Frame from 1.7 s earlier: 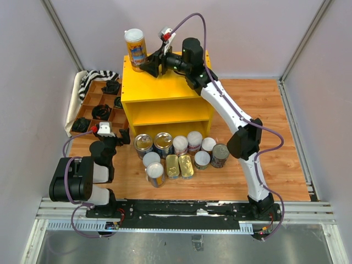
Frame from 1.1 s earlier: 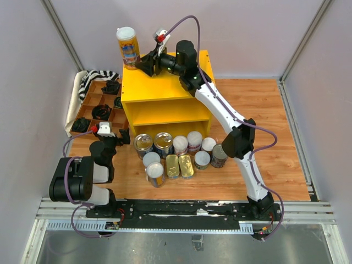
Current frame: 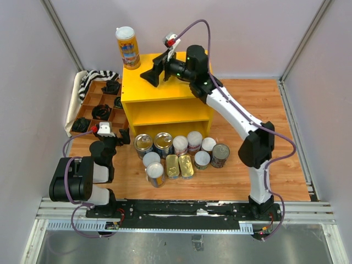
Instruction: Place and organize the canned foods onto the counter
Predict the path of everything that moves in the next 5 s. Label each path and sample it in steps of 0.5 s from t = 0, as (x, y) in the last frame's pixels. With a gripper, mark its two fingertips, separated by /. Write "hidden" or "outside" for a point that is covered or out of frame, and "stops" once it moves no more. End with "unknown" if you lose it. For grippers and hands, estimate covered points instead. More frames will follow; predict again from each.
tall yellow can with white lid: (156, 175) (156, 175) (156, 175) (156, 175) (156, 175) (155, 175) (155, 174) (156, 170) (157, 167) (157, 136) (156, 83)
robot's right gripper: (141, 74)/(153, 61) (163, 68)/(177, 53) (182, 83)/(199, 70) (182, 124)/(198, 109) (164, 163)/(171, 143) (160, 181)/(161, 161) (155, 185)/(156, 165) (151, 181)/(153, 167) (157, 180)/(160, 166) (151, 149)/(156, 133) (148, 83)/(161, 68)

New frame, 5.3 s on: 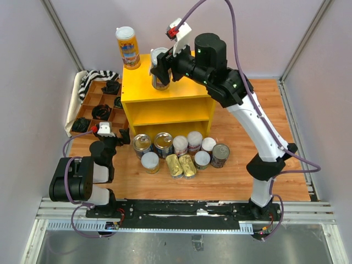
tall yellow can with white lid: (160, 69) (167, 66) (167, 66) (167, 66) (163, 61) (155, 55) (150, 49) (148, 46) stops
robot's right gripper: (152, 69)/(166, 58) (156, 65)/(173, 52) (159, 75)/(177, 61) (165, 80)/(181, 68) (167, 74)/(175, 68) (160, 70)/(166, 65) (155, 66)/(161, 61) (153, 66)/(159, 61) (164, 84)/(178, 72) (158, 146)/(168, 125) (142, 157)/(150, 139)

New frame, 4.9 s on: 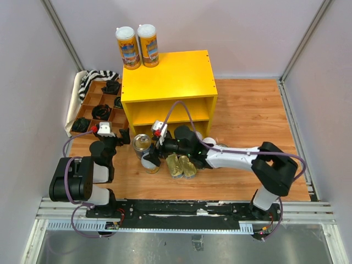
large blue pull-tab can: (142, 146) (142, 146) (142, 147) (141, 148) (140, 149) (139, 151) (138, 153) stops
robot's right gripper: (143, 157)/(151, 139) (136, 150)/(147, 134) (135, 148)/(147, 133) (134, 151)/(146, 136) (134, 153)/(146, 138) (133, 155)/(144, 140) (131, 157)/(143, 141) (129, 158)/(141, 142) stops

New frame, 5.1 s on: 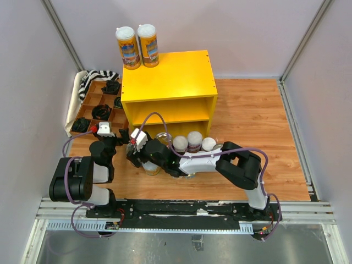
large blue pull-tab can: (137, 153) (141, 157) (147, 158) (151, 145) (160, 99) (169, 79) (178, 70) (185, 62) (185, 61) (177, 55) (172, 52)
short yellow can with white lid: (151, 164) (157, 168) (161, 175) stops
robot's right gripper: (129, 156)/(139, 143) (133, 160)/(143, 146) (141, 162)/(150, 147) (144, 152)/(154, 135) (147, 104)/(164, 83) (166, 59)/(185, 45) (175, 56)/(193, 45) (181, 55)/(201, 42) (184, 69)/(200, 58) (178, 63)/(188, 56) (174, 60)/(183, 53)

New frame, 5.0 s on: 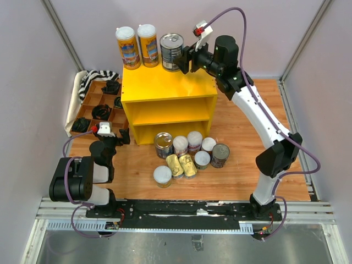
robot's right gripper: (174, 60)/(183, 53) (174, 57)/(184, 51) (174, 57)/(189, 48) (186, 59)/(204, 47) (190, 88)/(208, 74) (173, 147)/(181, 125) (163, 156)/(170, 137) (162, 157)/(170, 139) (160, 146)/(171, 130) (157, 150)/(168, 134) (159, 150)/(170, 134)

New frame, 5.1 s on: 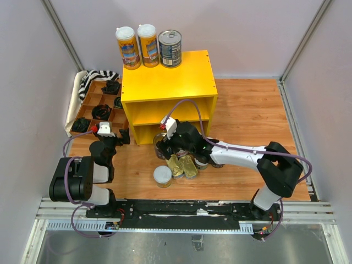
large blue pull-tab can: (163, 146) (163, 146) (162, 147) (162, 147) (163, 148) (157, 130) (159, 95) (181, 70) (195, 65) stops
gold rectangular tin: (174, 166) (174, 166) (174, 166) (175, 167) (177, 172) stops
robot's right gripper: (159, 149)/(171, 134) (156, 150)/(167, 135) (155, 151)/(165, 136) (156, 151)/(165, 137) (159, 155)/(167, 140) (152, 137)/(160, 118) (148, 100)/(160, 76) (181, 69)/(198, 53) (186, 62)/(205, 47) (189, 64)/(208, 49) (188, 69)/(208, 57)

